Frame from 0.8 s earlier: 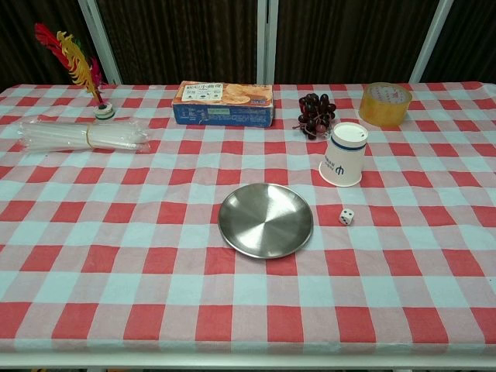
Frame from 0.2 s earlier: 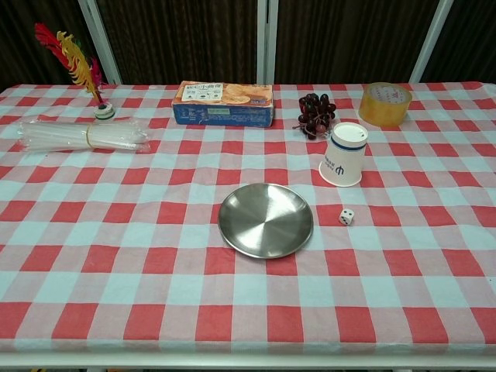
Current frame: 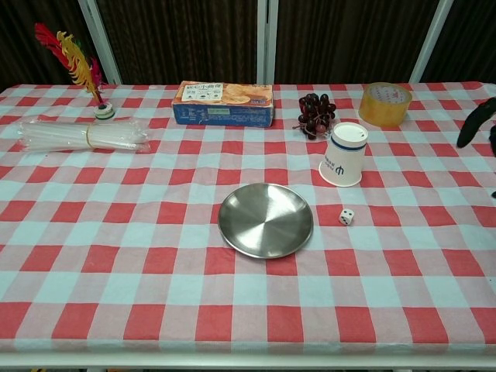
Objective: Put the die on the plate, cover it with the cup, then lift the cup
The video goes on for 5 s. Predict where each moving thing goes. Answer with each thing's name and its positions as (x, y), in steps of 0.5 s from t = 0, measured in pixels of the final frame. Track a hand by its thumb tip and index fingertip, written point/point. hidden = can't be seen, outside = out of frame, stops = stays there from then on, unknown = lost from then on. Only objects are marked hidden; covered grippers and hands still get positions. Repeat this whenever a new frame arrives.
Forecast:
white die: (346, 217) (346, 217) (345, 216) (311, 214) (269, 225) (269, 225) (269, 225) (269, 225) (269, 225) hidden hidden
white paper cup: (344, 155) (344, 155) (344, 155) (344, 155) (344, 155) (344, 155) (344, 155) (333, 147) (298, 162) (264, 206) (262, 207)
five-fingered robot hand: (493, 195)/(460, 145) (388, 213)/(365, 188) (352, 220)/(338, 208) (318, 217)/(306, 207) (282, 213)/(254, 192) (339, 174)/(317, 138) (359, 155)/(341, 117) (337, 147)/(319, 117) (304, 163)/(282, 137) (268, 211)/(240, 185) (265, 213)/(237, 187)

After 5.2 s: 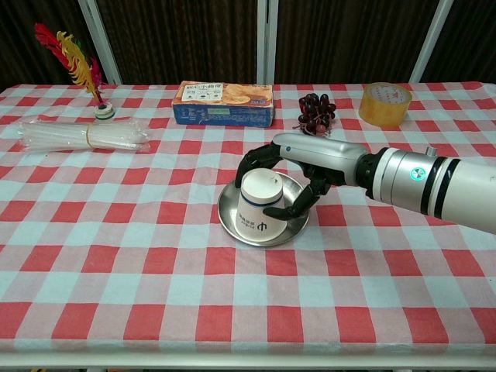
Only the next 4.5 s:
white paper cup: (261, 205) (260, 199) (263, 191) (262, 193) (262, 197) (261, 201) (261, 195) (293, 162) (346, 141) (356, 155)
five-fingered robot hand: (264, 211)/(237, 185) (263, 204)/(238, 179) (267, 196)/(242, 170) (266, 197)/(240, 172) (266, 201)/(239, 177) (265, 205)/(239, 181) (265, 199)/(239, 175) (297, 166)/(275, 140) (359, 137)/(339, 102) (382, 141)/(361, 95)

